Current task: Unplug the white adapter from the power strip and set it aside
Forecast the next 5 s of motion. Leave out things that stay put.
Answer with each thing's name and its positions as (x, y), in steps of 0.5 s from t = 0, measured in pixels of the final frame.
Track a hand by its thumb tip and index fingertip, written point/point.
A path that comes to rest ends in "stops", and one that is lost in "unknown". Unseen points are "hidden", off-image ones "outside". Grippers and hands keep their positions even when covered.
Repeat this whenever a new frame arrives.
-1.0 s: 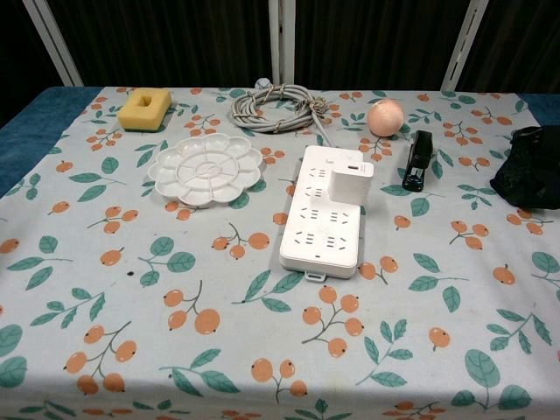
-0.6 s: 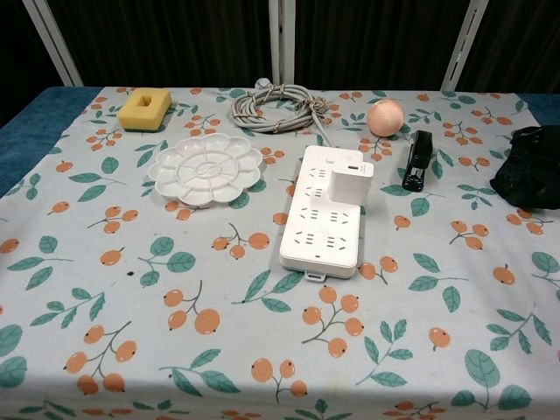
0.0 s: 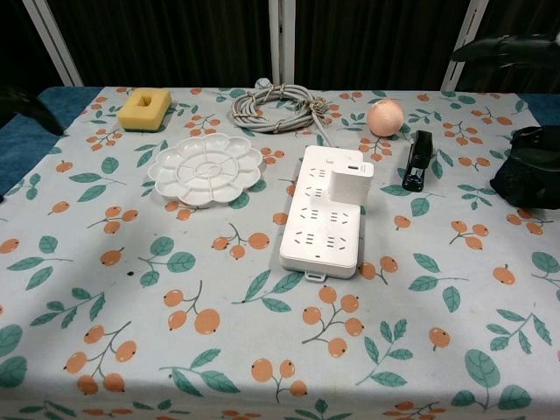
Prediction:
white power adapter: (351, 182) (351, 182) (351, 182) (351, 182) (351, 182) (355, 180) (365, 170) (411, 173) (502, 238) (557, 285) (557, 285)
left robot hand: (2, 199)/(62, 134) (205, 270)/(267, 220) (242, 287)/(309, 236) (253, 291)/(320, 237) (258, 290)/(323, 235) (259, 287)/(322, 232) (259, 286)/(322, 232) (252, 269)/(317, 210) (213, 199)/(272, 129) (22, 120)/(55, 33) outside
right robot hand: (513, 155)/(453, 58) (388, 180)/(345, 121) (365, 202)/(333, 156) (349, 208)/(321, 173) (344, 198)/(320, 184) (344, 189)/(330, 188) (352, 172)/(338, 176) (394, 169)/(389, 183) (440, 207)/(438, 217) (501, 108)/(474, 79) outside

